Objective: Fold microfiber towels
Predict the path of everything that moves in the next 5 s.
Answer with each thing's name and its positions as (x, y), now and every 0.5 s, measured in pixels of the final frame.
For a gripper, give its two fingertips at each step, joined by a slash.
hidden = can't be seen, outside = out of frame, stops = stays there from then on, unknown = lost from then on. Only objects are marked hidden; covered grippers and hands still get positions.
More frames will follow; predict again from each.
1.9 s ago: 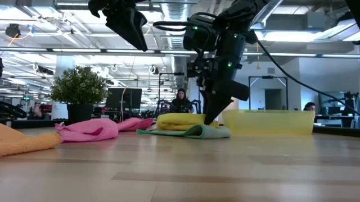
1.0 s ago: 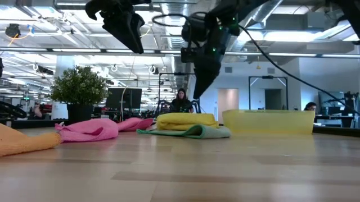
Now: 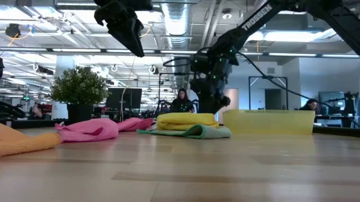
translucent yellow plastic bin: (269, 122) (273, 122) (276, 122) stops
robot's right gripper: (200, 118)/(205, 120) (200, 117)/(205, 119) (202, 127)/(207, 129) (195, 120)/(200, 122) (199, 122)/(204, 123) (202, 123)/(206, 124) (203, 123)/(207, 124) (201, 122)/(205, 123) (201, 122)/(205, 123) (205, 127)/(209, 128) (203, 126)/(204, 127)

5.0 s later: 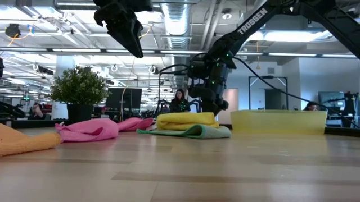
yellow microfiber towel: (187, 121) (191, 119) (214, 117) (228, 114) (240, 109) (253, 108) (260, 113) (268, 119) (272, 122) (271, 124) (271, 125)
robot's left gripper: (142, 57)/(139, 57) (142, 57)/(139, 57) (142, 57)/(139, 57) (142, 57)/(138, 57) (141, 58)/(138, 58) (141, 58)/(138, 57) (141, 58)/(138, 58) (141, 58)/(137, 57) (141, 58)/(137, 58) (140, 58)/(136, 58) (127, 63)/(125, 62)
robot's right gripper: (203, 126)/(204, 127) (205, 111)/(205, 111) (226, 102)/(227, 102) (237, 102)/(237, 102) (261, 86)/(262, 86) (279, 100)/(279, 100) (288, 108)/(288, 107) (290, 110)/(290, 110) (286, 110)/(288, 110) (285, 111)/(289, 108) (271, 104)/(279, 100)

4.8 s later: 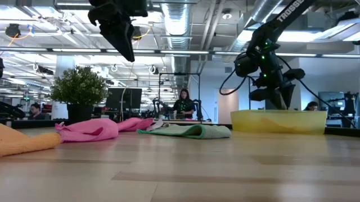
pink microfiber towel: (101, 129) (101, 129) (101, 129) (101, 129) (101, 129) (103, 129) (108, 129) (110, 129) stops
robot's left gripper: (133, 61)/(130, 60) (106, 83)/(106, 81) (61, 116)/(67, 118) (60, 122)/(66, 125) (59, 123)/(65, 125) (55, 129)/(60, 131) (60, 129)/(65, 131) (69, 124)/(73, 125) (66, 124)/(70, 125) (65, 124)/(71, 125) (63, 127)/(69, 129)
robot's right gripper: (280, 110)/(288, 106) (253, 94)/(259, 92) (236, 86)/(238, 85) (235, 85)/(237, 85) stops

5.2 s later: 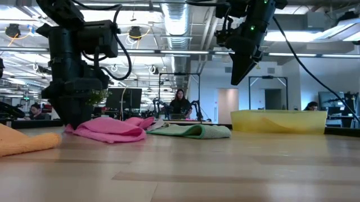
pink microfiber towel: (112, 130) (112, 130) (114, 125) (102, 120) (95, 117) (92, 116) (92, 116) (91, 116) (91, 116) (92, 115) (94, 108)
robot's left gripper: (71, 129)/(76, 129) (77, 126)/(77, 126) (104, 94)/(104, 94) (78, 85)/(78, 85) (62, 80)/(62, 80) (55, 79)/(55, 79) (53, 79)/(53, 79) (52, 80)/(52, 80) (52, 81)/(52, 81) (53, 79)/(52, 79) (61, 50)/(61, 50)
robot's right gripper: (232, 84)/(235, 84) (232, 84)/(235, 84) (222, 78)/(224, 79) (174, 78)/(173, 77) (136, 97)/(137, 94) (129, 100)/(130, 96) (134, 109)/(134, 105) (135, 110)/(133, 106) (137, 111)/(133, 106) (140, 113)/(136, 108) (140, 113)/(137, 108)

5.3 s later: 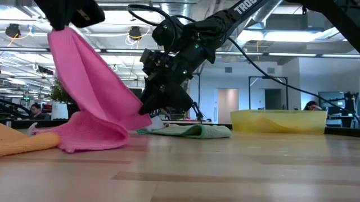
pink microfiber towel: (94, 102) (94, 102) (94, 101) (104, 97) (116, 91) (134, 81) (139, 82) (137, 88) (119, 101) (105, 108) (92, 111)
green microfiber towel: (188, 131) (188, 131) (188, 131) (190, 126) (192, 120) (198, 112) (198, 116) (199, 119) (200, 122) (202, 125) (202, 125)
robot's left gripper: (60, 31)/(60, 31) (61, 28)/(61, 28) (61, 29)/(61, 29) (58, 45)/(58, 45) (79, 45)/(79, 45) (101, 38)/(101, 38) (114, 18)/(114, 18) (97, 43)/(97, 43) (60, 78)/(60, 78) (29, 78)/(29, 78) (18, 78)/(18, 78)
robot's right gripper: (140, 113)/(137, 108) (144, 117)/(140, 112) (146, 116)/(145, 115) (154, 114)/(154, 114) (175, 77)/(175, 76) (194, 49)/(194, 49) (194, 54)/(194, 54) (199, 60)/(199, 60) (197, 98)/(197, 98) (198, 104)/(197, 103) (199, 103)/(196, 101)

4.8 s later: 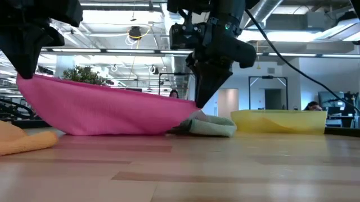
pink microfiber towel: (102, 108) (78, 115) (75, 115) (70, 115) (63, 117) (59, 119) stops
robot's left gripper: (26, 78)/(26, 78) (9, 78)/(9, 78) (4, 78)/(4, 78) (2, 78)/(2, 78) outside outside outside outside outside outside (7, 77)/(7, 77)
robot's right gripper: (200, 107)/(198, 106) (191, 91)/(187, 90) (184, 110)/(184, 107) (194, 127)/(193, 124) (198, 132)/(198, 129) (194, 121)/(194, 118) (157, 101)/(156, 101) (148, 106)/(147, 106) (142, 119)/(142, 118) (143, 120)/(143, 120) (148, 113)/(148, 112)

